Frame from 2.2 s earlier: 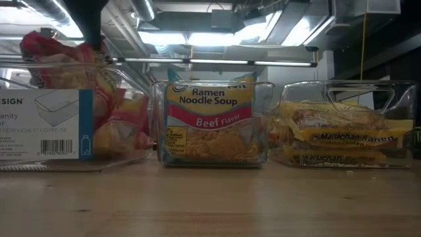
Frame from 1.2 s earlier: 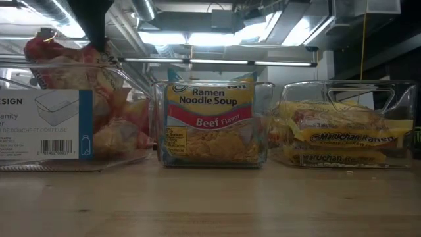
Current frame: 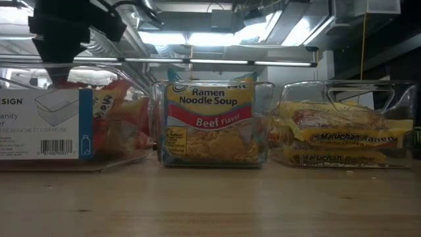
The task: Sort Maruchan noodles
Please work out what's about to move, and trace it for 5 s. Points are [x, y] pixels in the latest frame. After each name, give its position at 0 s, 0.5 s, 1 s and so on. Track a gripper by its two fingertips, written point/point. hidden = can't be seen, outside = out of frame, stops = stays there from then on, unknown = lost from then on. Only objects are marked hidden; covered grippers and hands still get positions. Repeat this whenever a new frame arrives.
robot's left gripper: [61, 88]/[61, 90] [75, 60]/[76, 61] [124, 43]/[126, 45] [176, 74]/[178, 75] [204, 69]/[207, 65] [216, 92]/[221, 88] [212, 121]/[217, 118] [211, 141]/[216, 139] [212, 143]/[213, 143] [206, 116]/[206, 116] [197, 46]/[197, 46]
robot's right gripper: outside outside [264, 55]/[267, 59] [338, 80]/[336, 78] outside outside outside outside outside outside outside

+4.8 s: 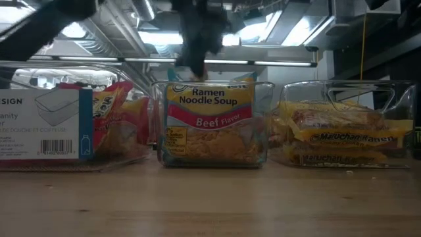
red ramen packet: [200, 102] [172, 72] [144, 42] [114, 27] [99, 36] [75, 90] stops
robot's left gripper: [201, 80]/[201, 80] outside outside outside outside outside outside outside outside outside outside
robot's right gripper: outside outside outside outside/[340, 23] [229, 41]/[234, 54] [193, 2]/[194, 28] outside/[170, 16] [140, 16]/[144, 41] [135, 66]/[141, 79] [125, 83]/[131, 93] [127, 85]/[130, 91]

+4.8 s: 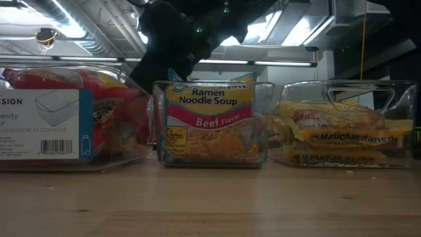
red ramen packet: [78, 124] [78, 124] [78, 124] [78, 124] [78, 124] [87, 114] [96, 105] [106, 90] [108, 81] [105, 88] [100, 104]
red ramen packet: [72, 91] [72, 91] [72, 91] [72, 91] [72, 91] [68, 90] [64, 90] [59, 107] [56, 119] stops
robot's right gripper: [124, 82]/[130, 92] [121, 72]/[122, 73] [126, 74]/[129, 79] [127, 76]/[132, 84] [124, 90]/[128, 95] [119, 85]/[119, 85] [121, 48]/[121, 48] [131, 34]/[131, 34] [127, 21]/[127, 21] [119, 25]/[119, 25] [116, 21]/[120, 28]

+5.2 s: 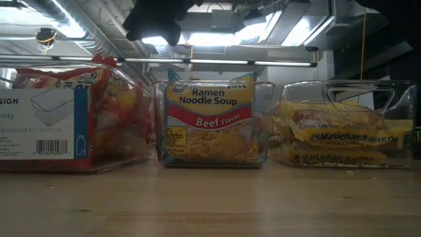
robot's left gripper: outside outside outside outside [54, 48]/[53, 49] [99, 60]/[94, 57] [109, 57]/[102, 52] [110, 57]/[104, 53] [117, 61]/[112, 58] [109, 63]/[104, 58] [117, 68]/[113, 64]
robot's right gripper: [124, 21]/[127, 32] [121, 59]/[127, 67] [116, 61]/[123, 68] [128, 58]/[134, 68] [249, 18]/[248, 32] outside outside outside outside [404, 60]/[396, 56] [415, 86]/[405, 83]

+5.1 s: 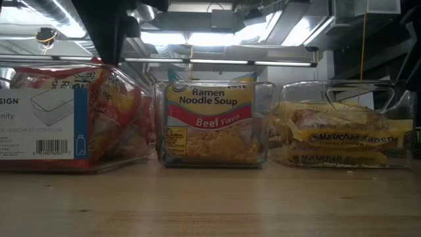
red ramen packet: [96, 112] [96, 112] [96, 113] [92, 118] [86, 123] [84, 126] stops
red ramen packet: [58, 117] [58, 117] [62, 106] [95, 56] [118, 30] [96, 49] [74, 92] [60, 98] [58, 96] [58, 96] [55, 101]
robot's left gripper: [114, 69]/[109, 64] [107, 69]/[105, 66] [104, 59]/[104, 59] outside outside outside [79, 38]/[79, 38] [58, 43]/[54, 38] outside [65, 19]/[62, 17] [59, 61]/[55, 59]

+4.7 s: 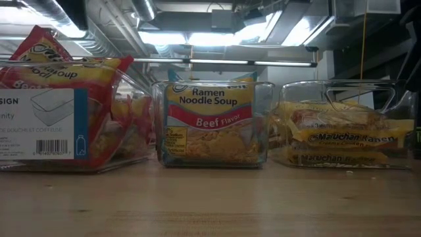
red ramen packet: [58, 96] [52, 104] stops
clear plastic bin of yellow ramen packets: [342, 124] [343, 124] [347, 123] [353, 123] stops
robot's left gripper: [83, 29]/[82, 27] [60, 70]/[58, 70] [63, 5]/[58, 1] outside outside outside outside outside outside outside [118, 43]/[117, 41]
robot's right gripper: [417, 86]/[407, 84] outside/[410, 85] [415, 86]/[405, 83] outside/[413, 35] outside outside outside outside outside/[420, 6] outside/[397, 16] outside/[397, 17]

